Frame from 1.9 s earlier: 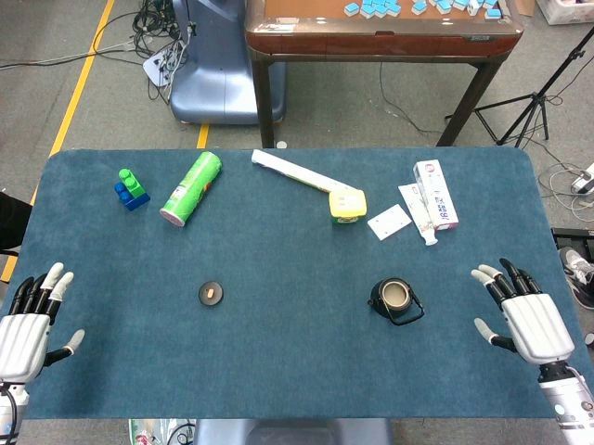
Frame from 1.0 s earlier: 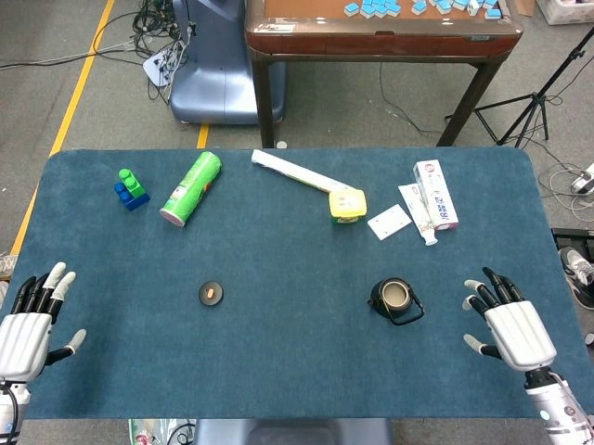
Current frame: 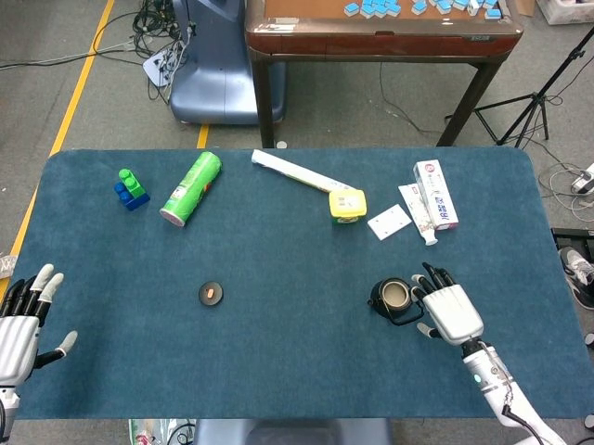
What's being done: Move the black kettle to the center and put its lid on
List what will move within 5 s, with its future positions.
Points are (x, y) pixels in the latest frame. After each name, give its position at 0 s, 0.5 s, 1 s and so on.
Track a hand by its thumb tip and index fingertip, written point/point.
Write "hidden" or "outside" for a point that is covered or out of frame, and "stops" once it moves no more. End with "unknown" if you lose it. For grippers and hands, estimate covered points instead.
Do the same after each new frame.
black kettle: (394, 299) (392, 298) (391, 297) (348, 290) (309, 284) (290, 280) (286, 278) stops
left robot hand: (74, 334)/(60, 276) (73, 334)/(59, 276) (73, 336)/(59, 277) (69, 336)/(54, 278) (67, 338)/(52, 279) (66, 339)/(52, 281) (64, 340)/(50, 282) (71, 332)/(60, 274) (104, 318)/(107, 261) (144, 307)/(157, 259) (175, 305)/(184, 265)
right robot hand: (420, 325)/(415, 299) (407, 316)/(401, 289) (399, 309)/(394, 283) (356, 292)/(353, 275) (314, 276)/(312, 264) (288, 270)/(287, 258) (280, 278)/(267, 237) (304, 277)/(288, 221) (383, 265)/(376, 205) (445, 279)/(450, 218) (463, 283)/(472, 222)

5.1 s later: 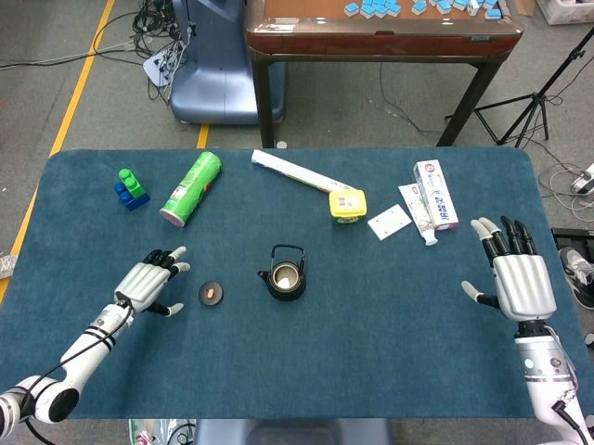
round black kettle lid: (211, 294) (211, 294) (211, 294) (211, 294) (211, 294) (211, 294) (213, 294) (214, 294) (211, 290) (231, 278) (262, 278)
left robot hand: (181, 305)/(188, 267) (207, 309)/(211, 273) (202, 308)/(211, 276) (203, 308)/(211, 278) (202, 307)/(210, 279) (203, 306)/(211, 279) (207, 309)/(215, 280) (208, 307)/(216, 280) (205, 303)/(214, 276) (225, 293)/(236, 263) (255, 293)/(267, 263)
right robot hand: (464, 284)/(473, 222) (480, 287)/(493, 225) (488, 287)/(505, 225) (491, 288)/(509, 226) (496, 289)/(515, 228) (501, 290)/(522, 229) (504, 290)/(526, 230) (505, 289)/(527, 230) (503, 288)/(525, 229) (502, 287)/(524, 228) (510, 288)/(533, 229)

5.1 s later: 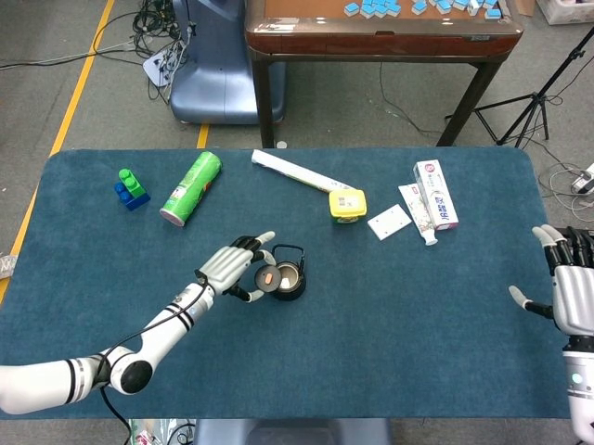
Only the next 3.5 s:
round black kettle lid: (268, 278) (282, 274) stops
left robot hand: (262, 293)/(274, 263) (275, 288)/(286, 258) (279, 289)/(290, 260) (279, 289)/(291, 256) (276, 289)/(290, 248) (258, 287)/(273, 241) (211, 281)/(218, 232) (131, 296)/(128, 245)
right robot hand: (511, 288)/(536, 229) (516, 290)/(541, 231) (518, 291)/(544, 232) (519, 291)/(545, 232) (519, 291)/(544, 231) (516, 291)/(540, 231) (509, 295)/(528, 236) (495, 309)/(504, 250)

